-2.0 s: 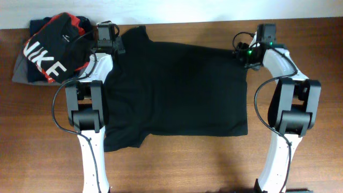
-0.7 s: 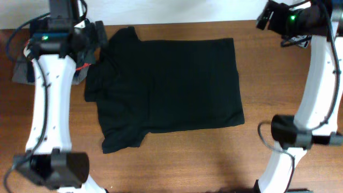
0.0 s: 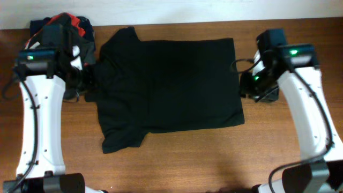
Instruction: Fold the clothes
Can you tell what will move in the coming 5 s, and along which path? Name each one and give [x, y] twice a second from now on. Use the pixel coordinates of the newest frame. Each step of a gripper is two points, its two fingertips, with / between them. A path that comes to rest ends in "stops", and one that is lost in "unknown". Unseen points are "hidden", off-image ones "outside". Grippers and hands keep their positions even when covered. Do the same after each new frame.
black t-shirt: [163, 87] [163, 87] [163, 87] [163, 87] [165, 87] [171, 91] [177, 93] [180, 96] stops
robot's left gripper: [81, 92]/[97, 86] [108, 119]/[108, 119] [110, 125]/[110, 125] [113, 133]/[113, 133] [116, 143]/[116, 143] [121, 145]/[121, 145] [131, 153]/[131, 153] [125, 148]/[127, 147] [111, 146]/[136, 138] [116, 159]/[140, 150] [126, 158]/[133, 155]
robot's right gripper: [239, 96]/[252, 98] [232, 117]/[232, 117] [228, 117]/[228, 117] [230, 120]/[230, 120] [240, 122]/[240, 122] [250, 127]/[250, 127] [257, 130]/[257, 130] [261, 131]/[265, 135] [258, 119]/[280, 136] [262, 120]/[285, 137] [262, 123]/[283, 141]

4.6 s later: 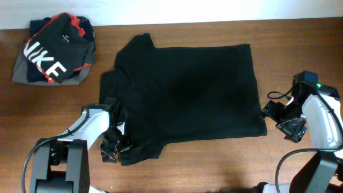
robot's left gripper: [118, 160]/[140, 152] [129, 156]/[131, 156] [130, 156]/[130, 156] [130, 156]/[130, 156] [130, 156]/[130, 156] [130, 156]/[131, 156] [130, 156]/[131, 156] [130, 156]/[131, 156] [130, 156]/[131, 156] [130, 151]/[130, 151] [131, 120]/[131, 120]
robot's right gripper: [262, 120]/[285, 138] [262, 122]/[283, 139] [257, 125]/[276, 144] [257, 127]/[271, 145] [261, 135]/[265, 140] [259, 131]/[267, 143] [257, 127]/[264, 138] [256, 127]/[263, 139] [260, 133]/[260, 133] [259, 137]/[259, 137] [262, 125]/[262, 125]

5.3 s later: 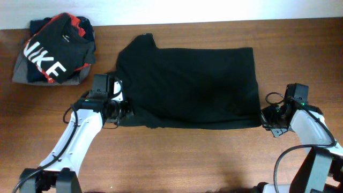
black t-shirt: [182, 86] [181, 81] [181, 79] stops
robot's left gripper: [131, 108]/[131, 108] [124, 97]/[124, 97] [119, 94]/[119, 94] [118, 83]/[118, 83] [120, 80]/[120, 80] [109, 74]/[129, 68] [111, 94]/[126, 90] [120, 104]/[125, 103] [123, 106]/[125, 105] [116, 82]/[119, 81] [134, 92]/[148, 87]
robot's right gripper: [262, 122]/[263, 122] [262, 113]/[262, 113] [253, 96]/[254, 98] [255, 97]/[256, 98] [255, 97]/[256, 98] [252, 90]/[260, 102] [243, 78]/[253, 88] [219, 83]/[230, 89] [217, 88]/[229, 94] [222, 97]/[235, 104] [222, 98]/[235, 105]

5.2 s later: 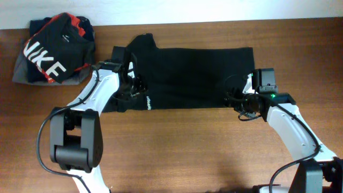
robot's left gripper: [136, 95]/[149, 88] [141, 89]/[149, 83] [146, 75]/[146, 75] [148, 59]/[148, 59] [146, 70]/[164, 63] [131, 44]/[153, 41] [124, 23]/[148, 23] [125, 23]/[148, 25] [127, 34]/[147, 36] [125, 34]/[143, 36] [126, 37]/[143, 39]
robot's right gripper: [222, 99]/[235, 106] [222, 99]/[235, 106] [222, 99]/[235, 106] [222, 99]/[235, 106] [222, 101]/[236, 108] [222, 99]/[236, 106] [233, 50]/[257, 57] [236, 46]/[258, 52] [243, 47]/[265, 51] [240, 53]/[261, 56] [241, 45]/[262, 48]

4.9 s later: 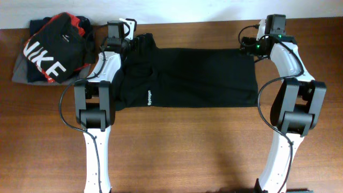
black t-shirt: [180, 76] [180, 76] [180, 76] [180, 76] [180, 76] [180, 76] [180, 75] [179, 79] [178, 84] [177, 88] [176, 90]
robot's left gripper: [126, 37]/[144, 39] [130, 38]/[140, 39] [131, 38]/[139, 39] [135, 38]/[135, 38] [135, 37]/[135, 37] [134, 38]/[134, 38] [131, 37]/[131, 37] [123, 47]/[123, 47] [117, 55]/[117, 55] [117, 72]/[117, 72] [116, 79]/[116, 79]
robot's right gripper: [241, 47]/[262, 51] [239, 50]/[259, 53] [240, 49]/[255, 51] [246, 50]/[249, 51] [249, 51]/[249, 51] [251, 56]/[251, 56] [257, 48]/[257, 48] [257, 58]/[257, 58] [261, 68]/[262, 68] [263, 74]/[263, 74] [265, 82]/[265, 82]

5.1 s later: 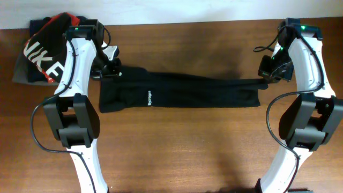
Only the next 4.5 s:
robot's left gripper: [115, 81]/[115, 81] [111, 87]/[112, 87] [105, 86]/[115, 85] [127, 77]/[136, 79] [126, 77]/[136, 79] [125, 82]/[125, 82] [117, 85]/[117, 85] [114, 81]/[116, 81] [113, 72]/[123, 73] [118, 69]/[140, 70]
robot's right gripper: [265, 82]/[265, 82] [265, 85]/[266, 85] [258, 84]/[278, 91] [256, 83]/[282, 91] [254, 89]/[279, 97] [254, 90]/[279, 98] [254, 89]/[278, 97] [254, 89]/[279, 97] [253, 87]/[277, 96] [254, 84]/[278, 90]

